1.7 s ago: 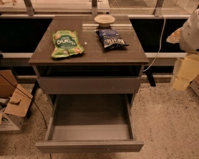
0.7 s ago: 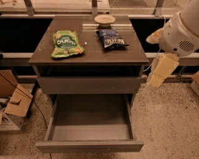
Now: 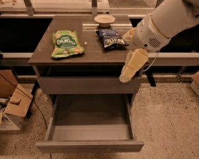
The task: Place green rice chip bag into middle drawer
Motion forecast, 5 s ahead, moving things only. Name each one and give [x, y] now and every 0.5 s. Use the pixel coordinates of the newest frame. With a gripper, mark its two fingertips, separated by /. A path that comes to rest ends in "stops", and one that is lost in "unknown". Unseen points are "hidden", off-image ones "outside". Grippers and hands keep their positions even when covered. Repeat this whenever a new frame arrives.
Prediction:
robot gripper: [123, 80]/[123, 38] [110, 73]/[112, 35] [100, 68]/[102, 35] [90, 65]/[92, 36] [85, 64]/[88, 36] [80, 63]/[86, 35] [71, 59]/[80, 34] [66, 58]/[73, 35] [63, 57]/[70, 36] [60, 56]/[67, 37] [58, 54]/[64, 38]

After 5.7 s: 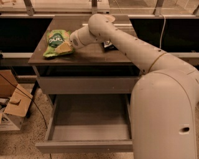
green rice chip bag: [59, 44] [59, 43] [62, 43] [69, 46] [80, 56] [91, 80] [96, 96] [97, 109] [99, 122] stops
robot gripper: [56, 51]/[61, 39] [59, 49]/[62, 42] [63, 47]/[66, 41] [74, 48]/[76, 41] [87, 57]/[90, 50] [99, 81]/[102, 73] [104, 97]/[106, 91] [104, 110]/[106, 104] [104, 123]/[106, 118] [102, 123]/[104, 118] [101, 121]/[103, 117]

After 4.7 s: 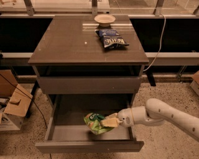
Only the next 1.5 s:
green rice chip bag: [98, 124] [97, 122] [99, 125] [100, 129]
robot gripper: [101, 123]/[104, 118] [100, 120]/[103, 116] [97, 119]/[101, 115] [94, 119]/[99, 114]

